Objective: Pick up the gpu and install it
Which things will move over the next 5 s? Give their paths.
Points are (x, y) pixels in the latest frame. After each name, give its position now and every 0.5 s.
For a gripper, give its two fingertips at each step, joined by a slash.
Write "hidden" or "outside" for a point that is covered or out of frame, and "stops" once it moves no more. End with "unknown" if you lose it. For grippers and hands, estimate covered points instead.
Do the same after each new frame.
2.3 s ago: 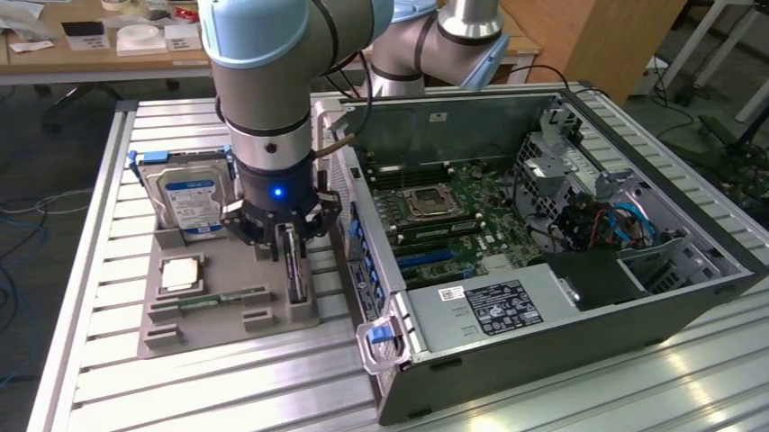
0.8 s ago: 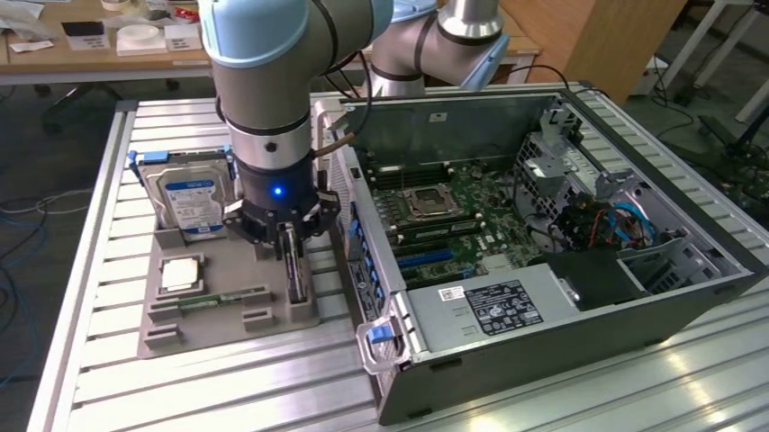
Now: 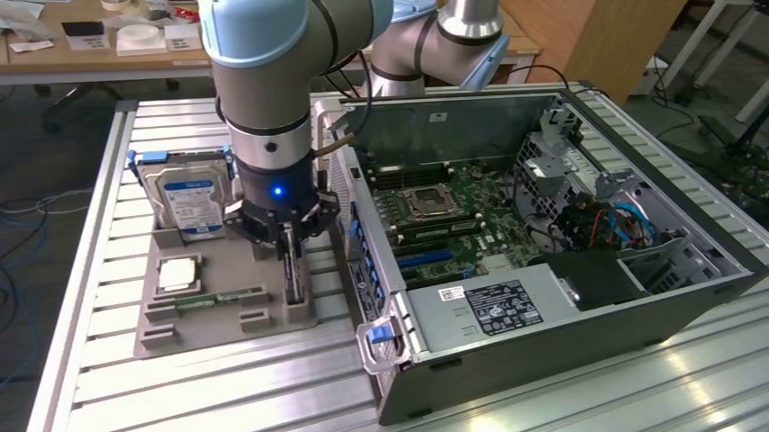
graphics card: (288, 259) (288, 259) (288, 259) (288, 259) (288, 258) (288, 255) (288, 247) (287, 236) (286, 225) (285, 215) (285, 210)
gripper: (295, 253)/(283, 254) (295, 253)/(283, 254) (295, 253)/(283, 254) (295, 253)/(283, 254) (295, 253)/(283, 254) (295, 248)/(282, 250) (294, 239)/(281, 240) (293, 230)/(280, 231) (292, 213)/(278, 214) (292, 206)/(277, 208) (292, 205)/(277, 206)

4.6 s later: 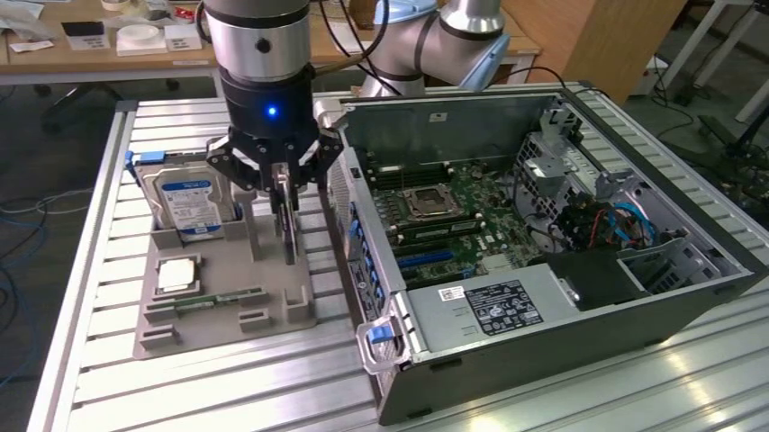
graphics card: (285, 212) (285, 209) (284, 201) (283, 190) (283, 178) (282, 169) (282, 163) (281, 158) (281, 158) (281, 155) (280, 151)
gripper: (292, 206)/(277, 208) (292, 203)/(277, 205) (291, 194)/(276, 196) (291, 183)/(275, 184) (290, 172)/(274, 173) (289, 161)/(273, 163) (289, 155)/(272, 156) (289, 155)/(272, 156) (289, 155)/(272, 156) (289, 153)/(272, 154) (288, 147)/(272, 149)

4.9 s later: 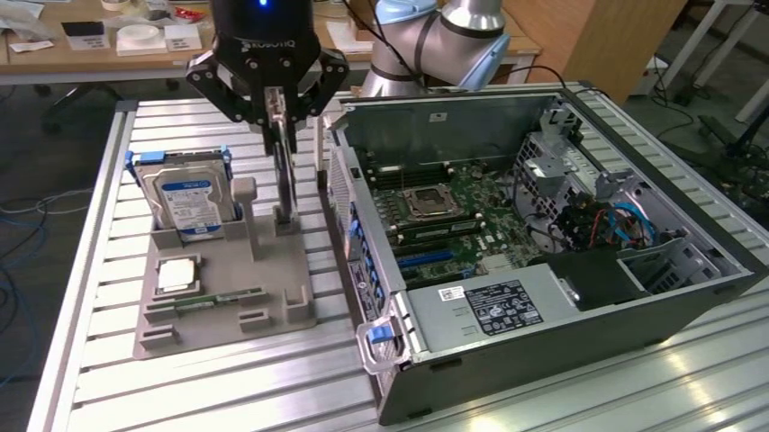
graphics card: (280, 151) (281, 150) (281, 148) (282, 147) (282, 145) (290, 144) (300, 143) (310, 143) (321, 142) (331, 141) (338, 140)
gripper: (288, 149)/(272, 150) (288, 144)/(271, 145) (288, 143)/(271, 144) (288, 143)/(271, 144) (290, 143)/(273, 144) (297, 142)/(280, 143) (306, 141)/(290, 142) (317, 140)/(301, 141) (327, 139)/(311, 140) (336, 138)/(320, 139) (344, 137)/(328, 139)

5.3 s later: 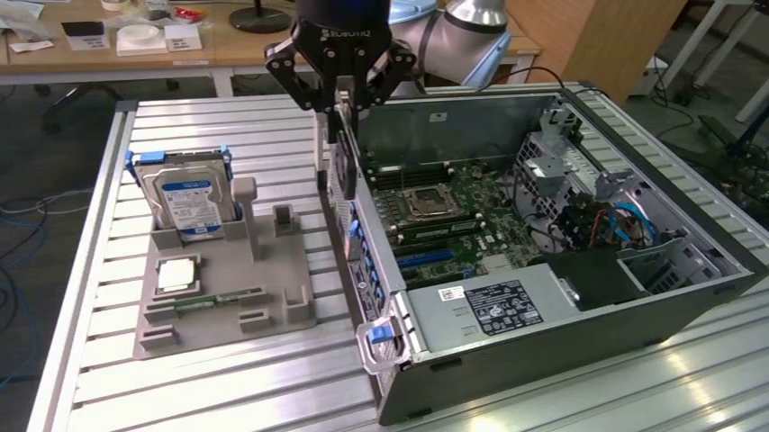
graphics card: (342, 139) (348, 139) (352, 139) (356, 138) (358, 138) (360, 138) (362, 138) (365, 138) (368, 137) stops
gripper: (348, 137)/(332, 138) (354, 137)/(338, 138) (356, 136)/(341, 137) (359, 136)/(343, 137) (361, 136)/(345, 137) (363, 136)/(348, 137) (365, 135)/(350, 137) (368, 135)/(352, 136) (370, 135)/(355, 136) stops

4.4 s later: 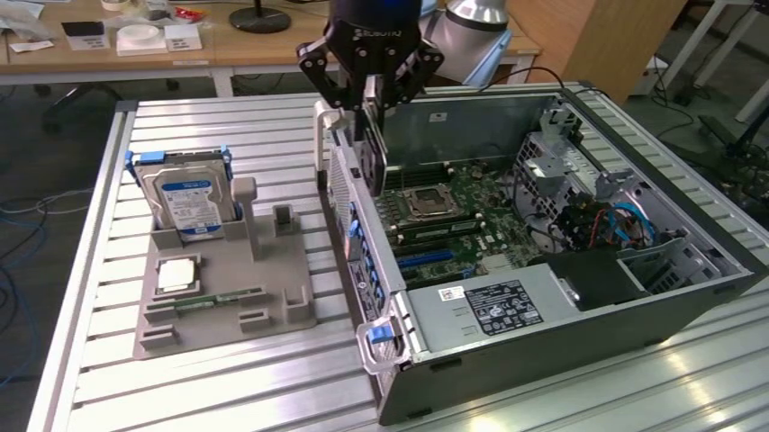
graphics card: (370, 137) (372, 137) (374, 137) (377, 137) (379, 137) (381, 137) (383, 137) (384, 136) (388, 136) (395, 135) (402, 135)
gripper: (372, 135)/(357, 136) (375, 135)/(360, 136) (378, 134)/(363, 135) (379, 134)/(364, 135) (381, 134)/(366, 135) (382, 134)/(367, 135) (384, 134)/(369, 135) (386, 133)/(371, 135) (390, 133)/(375, 134) (397, 132)/(383, 134) (406, 132)/(391, 133)

